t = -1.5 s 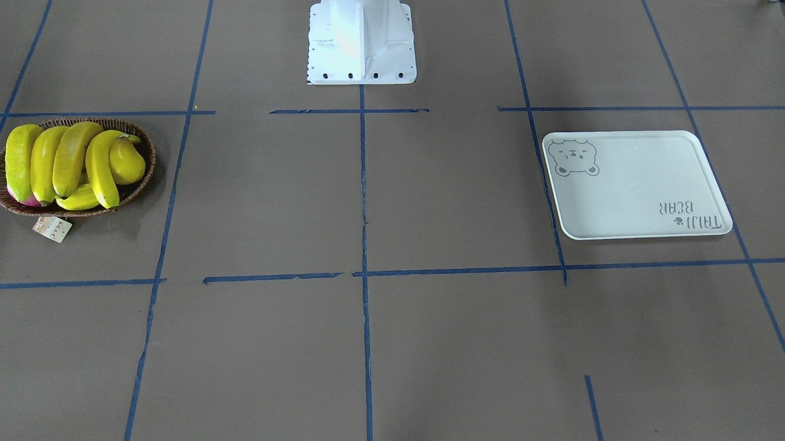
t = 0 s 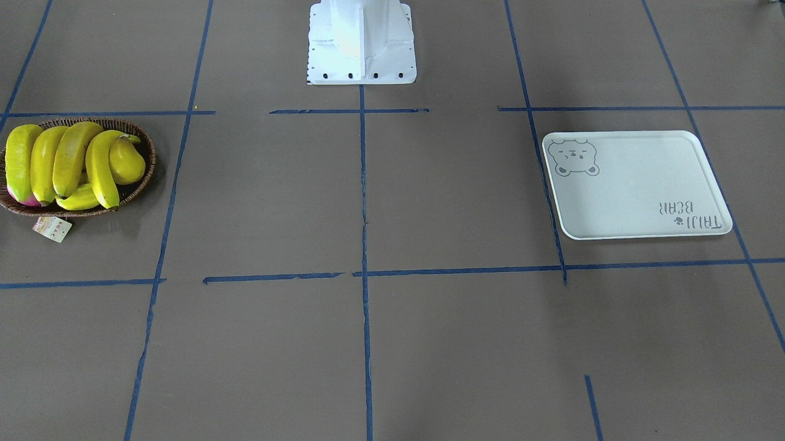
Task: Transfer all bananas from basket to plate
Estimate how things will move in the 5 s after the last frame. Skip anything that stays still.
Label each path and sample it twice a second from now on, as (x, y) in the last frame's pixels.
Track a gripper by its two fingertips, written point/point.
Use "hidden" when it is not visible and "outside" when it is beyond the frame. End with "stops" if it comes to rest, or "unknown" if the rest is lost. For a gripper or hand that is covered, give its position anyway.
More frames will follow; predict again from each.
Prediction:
robot's right gripper: outside outside outside outside outside outside (22, 127)/outside (25, 135)/outside (35, 137)/outside stops

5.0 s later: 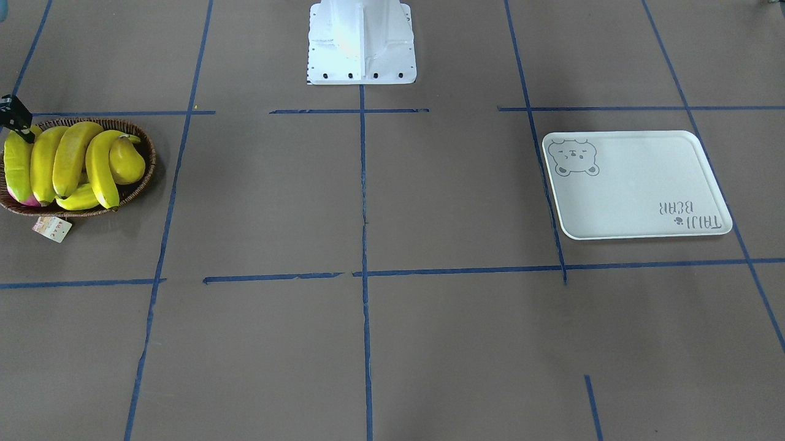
bright yellow banana: (18, 163) (14, 159) (10, 155) (7, 153) hidden hidden (40, 173) (191, 154) (263, 141) (304, 130) (345, 118)
robot's left gripper: outside outside outside outside outside outside (776, 174)/(738, 173) (663, 201)/(628, 198) (560, 208)/(530, 201) (459, 180)/(433, 169) (408, 152)/(378, 138)
robot's right gripper: (33, 140)/outside (34, 141)/(3, 146) (29, 142)/(10, 144) (2, 121)/outside outside outside (70, 146)/(48, 151) (223, 124)/(204, 131) (295, 113)/(278, 120) (335, 98)/(318, 107) (363, 89)/(346, 98)

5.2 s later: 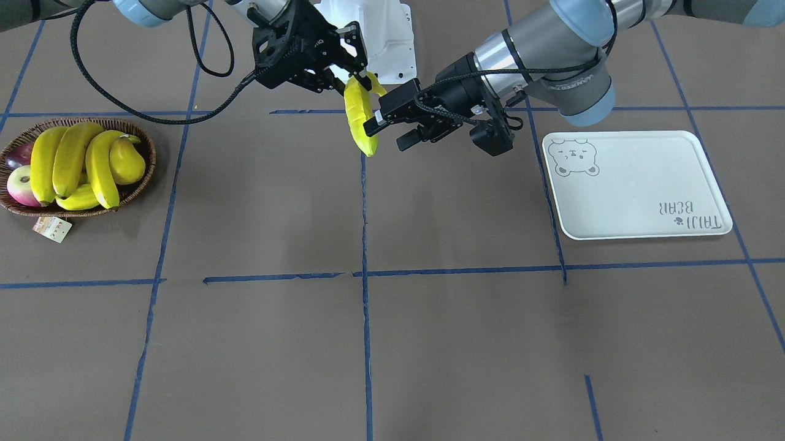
bright yellow banana: (359, 114) (364, 115) (365, 115) (367, 114) (368, 112) (419, 149) (502, 168) (593, 175) (672, 180) (686, 181) (688, 185)
robot's left gripper: (397, 145)/(367, 131) (383, 127)/(352, 112) (380, 125)/(351, 110) (368, 124)/(355, 118) (368, 123)/(357, 118) (403, 152)/(392, 150) (543, 204)/(533, 204) (641, 193)/(631, 196) (678, 194)/(669, 198) (693, 195)/(683, 199) (699, 193)/(684, 198)
robot's right gripper: (369, 87)/(352, 96) (372, 86)/(355, 95) (372, 86)/(356, 95) (373, 85)/(357, 94) (381, 77)/(347, 95) (382, 71)/(340, 95) (364, 88)/(320, 110) (347, 109)/(304, 125) (343, 113)/(300, 129) stops

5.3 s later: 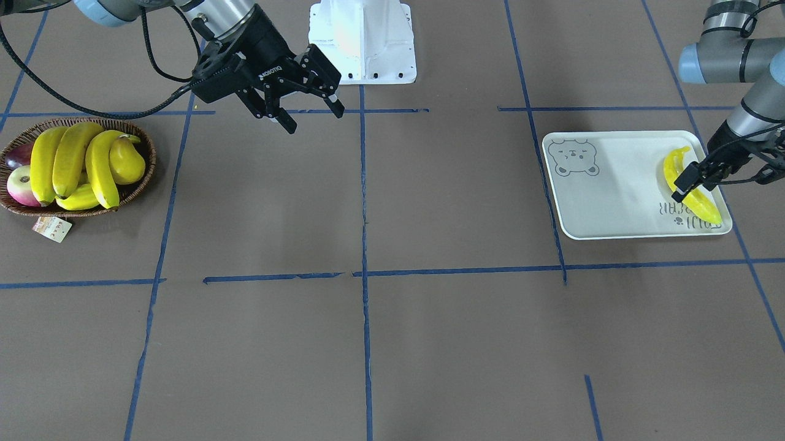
darker yellow banana: (71, 156) (71, 156) (71, 156) (71, 156) (71, 156) (71, 156) (71, 156) (71, 156) (70, 156) (69, 157) (54, 144)
robot's left gripper: (704, 190)/(676, 199) (692, 178)/(660, 188) (657, 157)/(620, 165) (604, 154)/(569, 162) (579, 156)/(544, 164) (573, 155)/(538, 163) stops
robot's right gripper: (341, 115)/(297, 130) (304, 134)/(261, 144) (237, 135)/(188, 141) (153, 127)/(100, 132) (103, 128)/(53, 126) (85, 135)/(43, 132) (86, 137)/(47, 135) (91, 138)/(57, 136) (88, 141)/(58, 138) (86, 141)/(64, 139) (78, 132)/(58, 131)

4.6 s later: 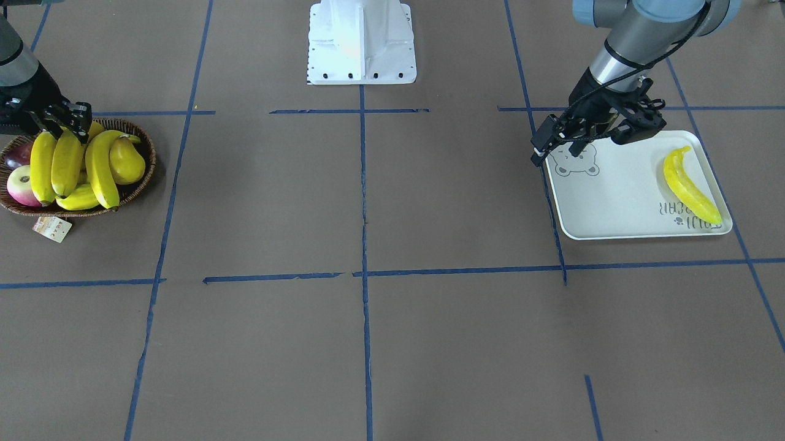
darker yellow banana: (69, 157) (50, 140) (69, 135) (166, 145) (255, 122) (344, 100) (359, 91) (368, 84) (369, 83) (369, 82) (391, 90)
robot's left gripper: (571, 155)/(536, 163) (571, 155)/(536, 163) (566, 154)/(530, 162) (537, 151)/(501, 155) (469, 126)/(435, 121) (429, 113)/(396, 100) (408, 110)/(373, 95) (388, 96)/(352, 80) (382, 93)/(350, 79) (368, 89)/(356, 84) (381, 103)/(369, 99)
robot's right gripper: (86, 140)/(65, 139) (72, 128)/(52, 127) (72, 112)/(53, 114) (194, 129)/(175, 134) (306, 110)/(287, 118) (350, 76)/(331, 87) (368, 58)/(351, 71) (369, 57)/(352, 69) (369, 56)/(352, 69) (372, 53)/(350, 68) (381, 37)/(340, 66)

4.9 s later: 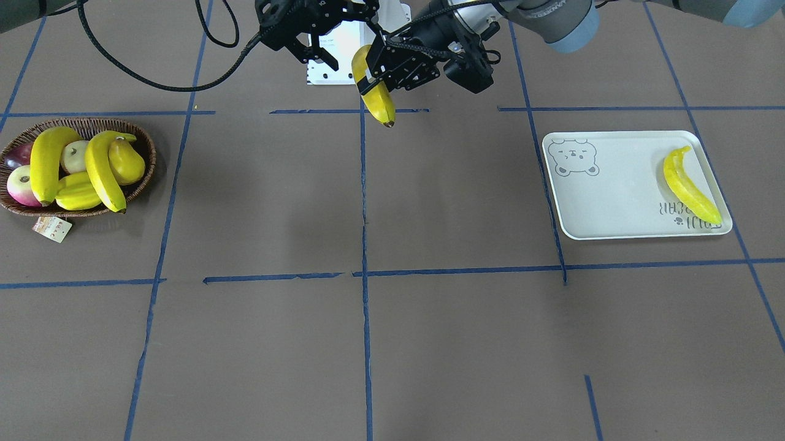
darker yellow banana: (374, 86) (455, 107) (536, 128) (617, 149) (637, 158) (653, 167) (662, 173) (661, 175) stops
robot's left gripper: (374, 96)/(362, 91) (455, 150)/(442, 150) (575, 165)/(563, 169) (628, 163)/(616, 169) (661, 177)/(648, 182) (670, 181)/(658, 187) (674, 180)/(652, 190) (670, 173)/(633, 186) (636, 168)/(599, 175) (586, 164)/(550, 170) (542, 156)/(505, 159)
robot's right gripper: (381, 37)/(340, 66) (375, 42)/(333, 71) (341, 72)/(298, 95) (312, 94)/(269, 113) (311, 95)/(268, 114) (313, 94)/(269, 112) (310, 94)/(267, 113) (292, 103)/(249, 120) (204, 126)/(160, 136) (116, 124)/(68, 131) (75, 127)/(25, 127)

